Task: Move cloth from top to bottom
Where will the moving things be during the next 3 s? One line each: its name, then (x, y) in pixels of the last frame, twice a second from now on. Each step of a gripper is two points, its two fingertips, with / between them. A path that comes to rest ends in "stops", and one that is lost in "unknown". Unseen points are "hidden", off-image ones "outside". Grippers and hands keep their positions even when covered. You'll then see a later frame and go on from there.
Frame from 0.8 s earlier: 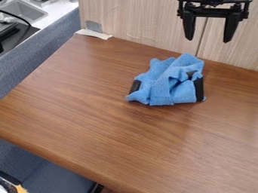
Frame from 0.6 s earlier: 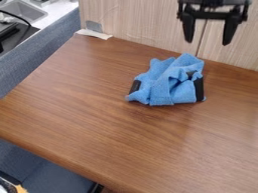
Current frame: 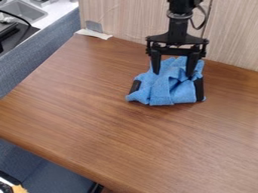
blue cloth: (171, 82) (170, 83) (170, 84) (164, 92) (153, 112) (146, 123) (141, 130)
black robot gripper: (156, 74)/(189, 77) (152, 86)/(181, 88) (151, 89)/(180, 90) (144, 97)/(173, 100) (133, 116)/(164, 122) (125, 128)/(156, 134) (121, 135)/(152, 142)

